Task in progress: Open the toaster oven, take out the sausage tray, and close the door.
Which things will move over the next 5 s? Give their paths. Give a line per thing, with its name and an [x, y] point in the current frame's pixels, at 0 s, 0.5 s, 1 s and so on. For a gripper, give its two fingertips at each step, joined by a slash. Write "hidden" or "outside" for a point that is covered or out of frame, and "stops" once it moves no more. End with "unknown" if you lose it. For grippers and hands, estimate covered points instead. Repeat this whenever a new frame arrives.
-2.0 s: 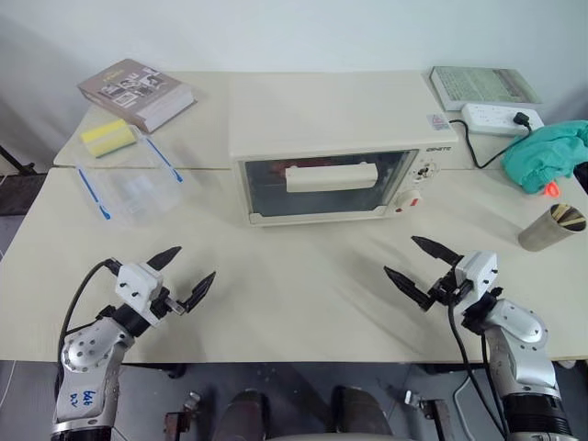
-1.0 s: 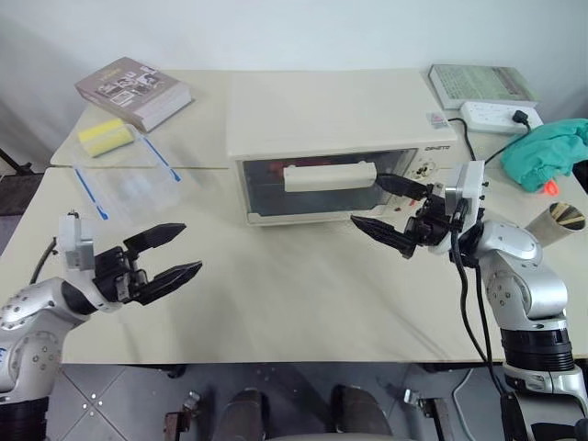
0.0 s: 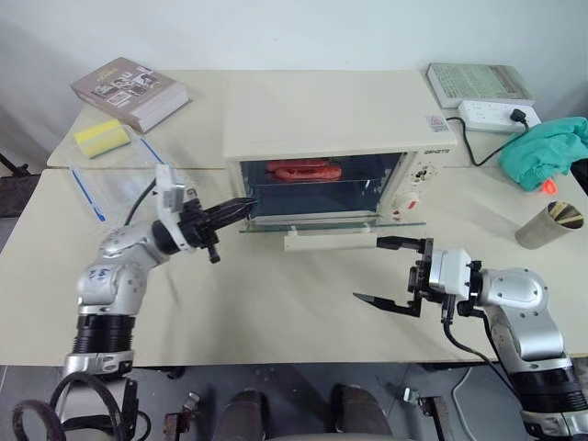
glass toaster oven door: [326, 227] [329, 254] [322, 261] [317, 261] [313, 262] [313, 262] [311, 263] [313, 263] [315, 262] [325, 261] [329, 261]
metal tray with sausages: [314, 157] [324, 157] [314, 156] [311, 156] [307, 156] [307, 156] [307, 161] [309, 169] [314, 190] [327, 205] [334, 211]
left gripper: [256, 199]/[256, 204] [286, 237]/[286, 240] [269, 238]/[272, 245] [235, 229]/[250, 250] [207, 221]/[232, 253] [210, 219]/[235, 249] [217, 212]/[243, 243] [231, 202]/[256, 233] [226, 194]/[251, 223] [220, 203]/[242, 229] [231, 212]/[248, 237]
right gripper: [353, 294]/[376, 242] [391, 311]/[413, 268] [370, 224]/[401, 183] [357, 189]/[370, 166] [345, 163]/[344, 155] [335, 174]/[336, 168] [334, 177]/[334, 174] [336, 188]/[337, 184] [344, 212]/[345, 207] [359, 231]/[360, 225] [364, 237]/[366, 231]

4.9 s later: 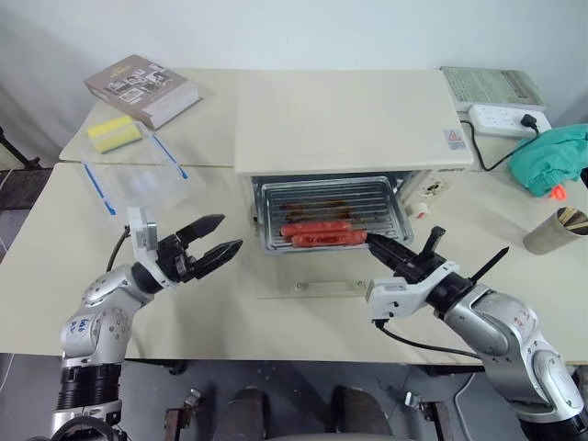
glass toaster oven door: [330, 262] [327, 259] [324, 256] [322, 255] [320, 255] [320, 255] [321, 255] [319, 255] [316, 255] stops
metal tray with sausages: [334, 213] [332, 206] [335, 213] [333, 226] [322, 234] [315, 247] [312, 255] [296, 265] [246, 274] [185, 284] [137, 281]
left gripper: [225, 216]/[243, 240] [250, 196]/[265, 227] [248, 184]/[265, 212] [244, 193]/[258, 215] [266, 223]/[267, 231] [273, 234]/[270, 239] [268, 238]/[266, 243] [255, 251]/[254, 257] [206, 269]/[206, 275] [147, 291]/[148, 296] [103, 300]/[107, 305]
right gripper: [365, 239]/[367, 233] [364, 232]/[365, 226] [367, 238]/[368, 232] [368, 250]/[370, 244] [361, 255]/[362, 249] [354, 263]/[355, 258] [351, 271]/[354, 257] [355, 290]/[364, 243] [385, 291]/[407, 246] [414, 277]/[441, 245] [396, 273]/[401, 264]

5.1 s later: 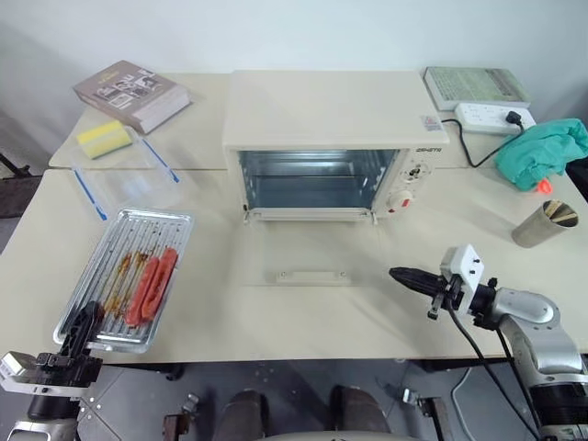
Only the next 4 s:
glass toaster oven door: [313, 255] [315, 234] [324, 199] [325, 185] [324, 185] [322, 185] [324, 185] [320, 185] [317, 185]
metal tray with sausages: [129, 279] [143, 280] [182, 280] [214, 292] [236, 299] [309, 289] [322, 293] [319, 296] [315, 301]
left gripper: [96, 301]/[99, 306] [108, 300]/[112, 304] [145, 287]/[148, 292] [171, 284]/[171, 290] [189, 280]/[188, 287] [272, 263]/[269, 268] [293, 264]/[289, 268] [280, 262]/[275, 268] [235, 257]/[232, 262]
right gripper: [390, 273]/[390, 269] [381, 250]/[382, 245] [400, 232]/[402, 227] [412, 262]/[425, 243] [414, 301]/[439, 264] [416, 322]/[443, 279] [419, 334]/[452, 291] [415, 331]/[447, 288] [409, 323]/[437, 279]

